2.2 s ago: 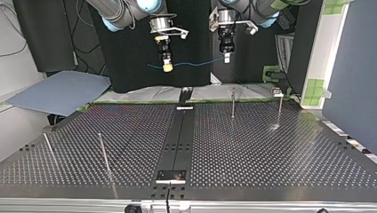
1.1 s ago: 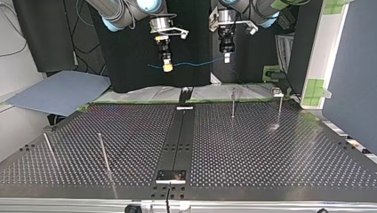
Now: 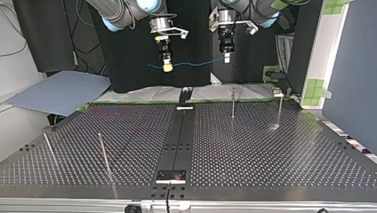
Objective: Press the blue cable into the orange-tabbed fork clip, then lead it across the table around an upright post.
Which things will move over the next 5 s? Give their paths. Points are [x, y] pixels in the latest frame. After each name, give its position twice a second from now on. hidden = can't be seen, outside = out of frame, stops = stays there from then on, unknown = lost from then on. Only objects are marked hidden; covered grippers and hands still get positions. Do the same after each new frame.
blue cable: [206, 65] [206, 65] [206, 65] [206, 65] [206, 65] [206, 64] [209, 60] [210, 60] [212, 62] [215, 64] [216, 69]
robot's left gripper: [227, 62] [227, 62] [227, 62] [227, 62] [227, 62] [227, 62] [228, 56] [228, 57] [232, 61] [241, 63] [246, 66]
robot's right gripper: [168, 68] [168, 68] [168, 68] [168, 68] [168, 68] [168, 68] [173, 60] [173, 58] [180, 65] [180, 64] [181, 68]

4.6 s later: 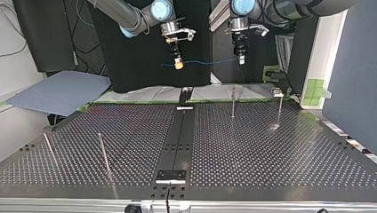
blue cable: [215, 65] [216, 71] [216, 75] [214, 80] [212, 84] [212, 85] [212, 87] [211, 89] [213, 91] stops
robot's left gripper: [242, 63] [247, 68] [252, 79] [251, 81] [248, 85] [249, 89] [248, 93] [248, 97] stops
robot's right gripper: [180, 65] [182, 68] [181, 75] [175, 78] [174, 81] [174, 81] [173, 82] [172, 85] [175, 88] [177, 90] [178, 90]

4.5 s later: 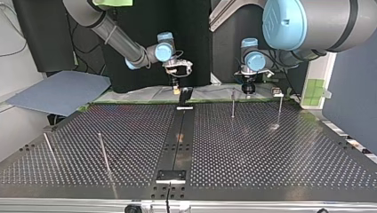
blue cable: [214, 91] [213, 91] [213, 92] [213, 92] [211, 93] [209, 94] [208, 93] [211, 96] [215, 99] [217, 99] [218, 99]
robot's left gripper: [248, 98] [248, 97] [247, 101] [251, 103] [250, 106] [251, 111] [248, 111] [252, 108] [247, 96] [247, 93] [243, 89]
robot's right gripper: [177, 90] [178, 90] [177, 94] [171, 101] [164, 107] [161, 109] [157, 110] [164, 108] [167, 107] stops

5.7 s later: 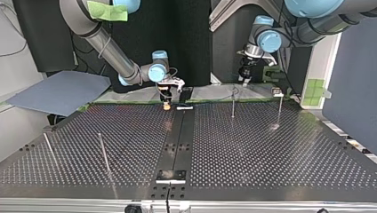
robot's left gripper: [243, 83] [241, 84] [239, 82] [238, 82] [233, 79] [224, 82] [213, 90] [208, 92] [217, 97] [219, 100] [219, 103]

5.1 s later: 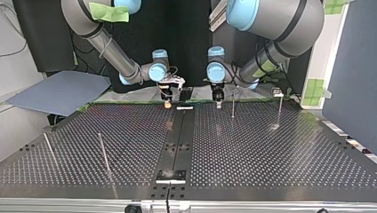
blue cable: [215, 101] [215, 101] [214, 100] [213, 99] [210, 100] [209, 105] [209, 114] [205, 124] [196, 138] [178, 146] [151, 148]
robot's left gripper: [218, 104] [218, 106] [221, 104] [217, 103] [211, 103] [210, 108] [210, 120] [213, 133] [212, 147] [202, 158] [179, 154]
robot's right gripper: [169, 104] [169, 104] [169, 104] [167, 103] [165, 104] [165, 112] [163, 120] [156, 134] [144, 150] [113, 165] [63, 173]

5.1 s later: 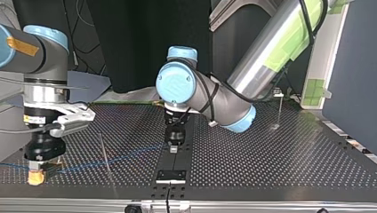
blue cable: [144, 148] [141, 151] [140, 147] [140, 147] [140, 148] [141, 147] [145, 141] [150, 132] [154, 126] stops
robot's left gripper: [174, 151] [162, 159] [148, 155] [138, 157] [127, 175] [132, 169] [140, 145] [144, 136] [145, 136] [140, 137] [140, 142]
robot's right gripper: [46, 173] [44, 161] [50, 156] [46, 153] [46, 150] [42, 147] [55, 142] [71, 131] [86, 116] [92, 110] [86, 104]

